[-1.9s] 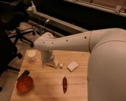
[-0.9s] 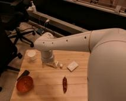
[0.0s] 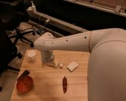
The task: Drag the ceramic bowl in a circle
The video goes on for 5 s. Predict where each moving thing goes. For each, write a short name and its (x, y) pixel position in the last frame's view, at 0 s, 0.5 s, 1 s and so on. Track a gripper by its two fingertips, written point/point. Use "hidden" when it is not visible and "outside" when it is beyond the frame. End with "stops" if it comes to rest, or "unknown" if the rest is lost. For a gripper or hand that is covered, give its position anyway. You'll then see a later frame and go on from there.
red ceramic bowl: (25, 84) (25, 84) (25, 84) (25, 84) (25, 84) (25, 84) (24, 83) (23, 81) (27, 77) (34, 73) (42, 73)
robot's right gripper: (44, 67)/(56, 66) (44, 67)/(56, 66) (36, 71)/(49, 68) (27, 78)/(39, 72) (25, 83)/(37, 75) (27, 85)/(38, 76) (30, 81)/(34, 78) (29, 79)/(30, 78) (33, 73)/(33, 72) (41, 70)/(41, 69) (49, 68)/(49, 68)

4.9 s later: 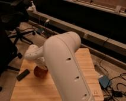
red ceramic bowl: (41, 72) (45, 76) (43, 85) (40, 93) (31, 95) (22, 90) (28, 82) (35, 76) (43, 77) (42, 87) (39, 95)
robot's right gripper: (47, 68)/(48, 68) (51, 72)/(52, 72) (51, 80)/(52, 79) (45, 86)/(46, 85) (36, 89)/(37, 88) (27, 84)/(27, 83) (29, 75)/(30, 74) (41, 71)/(42, 70) (51, 71)/(51, 71) (53, 80)/(54, 79) (44, 89)/(45, 88)

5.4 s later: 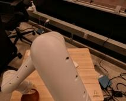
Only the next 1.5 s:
red ceramic bowl: (30, 98) (29, 90) (29, 81) (28, 77)
robot's right gripper: (34, 91)/(34, 90) (24, 87)/(24, 86) (27, 75)/(28, 74) (39, 72)/(39, 71)

